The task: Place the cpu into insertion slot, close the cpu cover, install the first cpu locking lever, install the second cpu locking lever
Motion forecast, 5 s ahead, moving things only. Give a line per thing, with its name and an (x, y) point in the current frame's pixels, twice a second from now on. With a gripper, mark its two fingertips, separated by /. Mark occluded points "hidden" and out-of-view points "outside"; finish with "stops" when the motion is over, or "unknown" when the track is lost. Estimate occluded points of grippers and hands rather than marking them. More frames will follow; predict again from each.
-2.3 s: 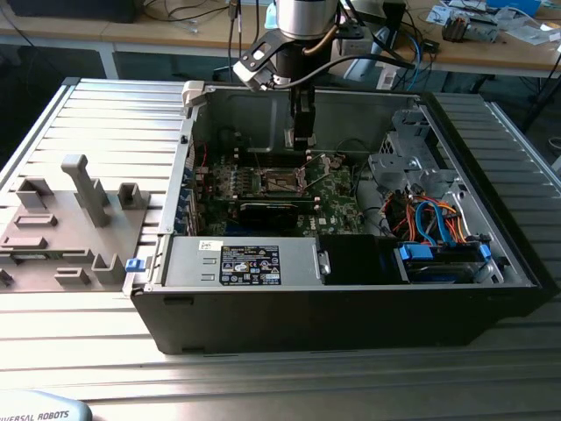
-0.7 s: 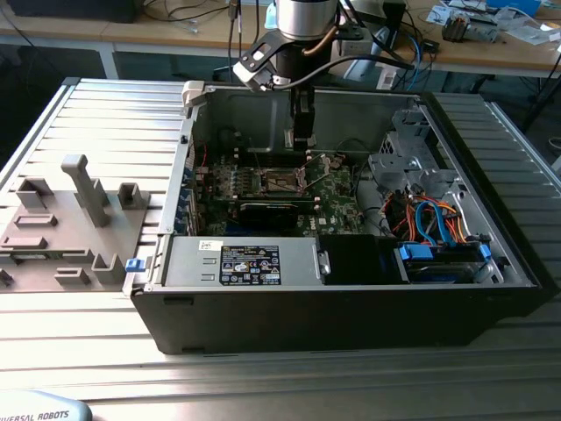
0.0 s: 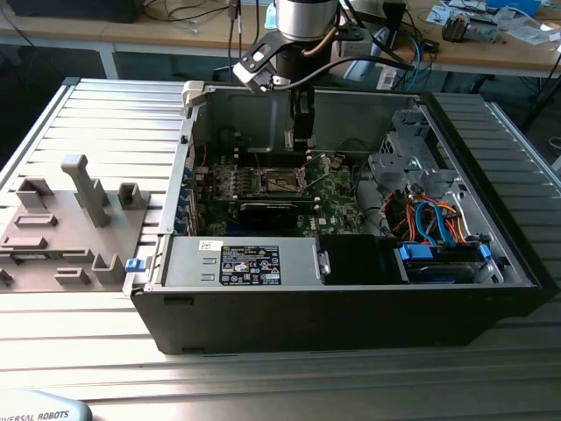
silver CPU chip: (301, 139) (300, 142) (300, 143) (300, 145) (299, 146) (299, 148) stops
gripper: (299, 149)/(298, 133) (299, 150)/(298, 134) (299, 153)/(297, 137) (299, 154)/(297, 137) (298, 157)/(297, 140) (298, 158)/(297, 141) stops

